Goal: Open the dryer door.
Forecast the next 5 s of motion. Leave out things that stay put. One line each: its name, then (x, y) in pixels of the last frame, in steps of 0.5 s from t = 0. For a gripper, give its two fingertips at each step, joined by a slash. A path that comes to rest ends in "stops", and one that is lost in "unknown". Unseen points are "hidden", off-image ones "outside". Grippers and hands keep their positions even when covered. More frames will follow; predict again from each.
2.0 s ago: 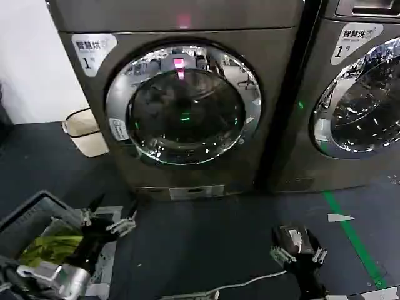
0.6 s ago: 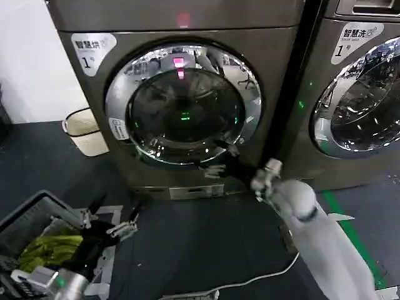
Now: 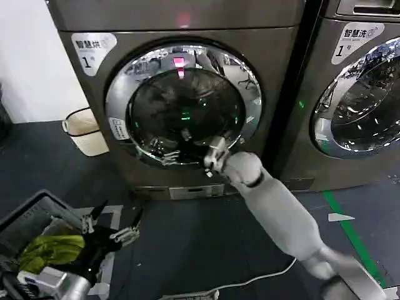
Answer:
round chrome-rimmed glass dryer door: (184, 104) (184, 104) (184, 104) (184, 106) (183, 115) (182, 127) (188, 141) (198, 149) (202, 151) (210, 156) (228, 165)
left gripper: (107, 200)/(143, 208) (111, 202)/(145, 210) (115, 205)/(148, 213) (114, 204)/(147, 211) (103, 197)/(136, 205) (86, 187)/(115, 194) (85, 171)/(112, 179) (110, 162)/(133, 175) (133, 160)/(152, 179) (157, 165)/(172, 189) (187, 175)/(200, 200)
right gripper: (149, 157)/(169, 131) (131, 154)/(151, 129) (114, 151)/(134, 127) (110, 157)/(128, 131) (113, 181)/(128, 148) (125, 214)/(134, 173) (147, 243)/(149, 194) (178, 249)/(171, 200) (206, 224)/(198, 185) (229, 203)/(224, 169) outside

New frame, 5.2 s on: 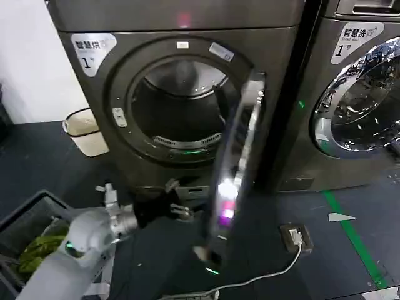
round chrome-rimmed glass dryer door: (235, 169) (280, 172) (309, 163) (329, 144) (332, 135) (332, 134) stops
left gripper: (199, 178)/(211, 205) (233, 183)/(247, 213) (267, 177)/(284, 208) (302, 164)/(321, 193) (320, 157)/(340, 184) (324, 150)/(344, 178) (319, 146)/(338, 174) (293, 148)/(310, 178) (255, 156)/(270, 187) (169, 185)/(180, 215) (104, 197)/(105, 230)

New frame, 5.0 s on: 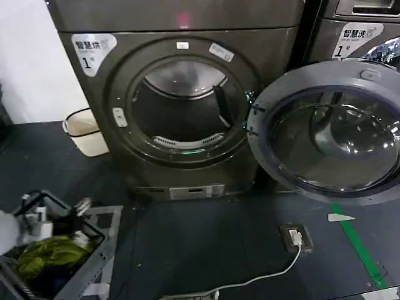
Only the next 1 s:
left gripper: (104, 197)/(105, 230) (89, 205)/(85, 238) (74, 213)/(64, 245)

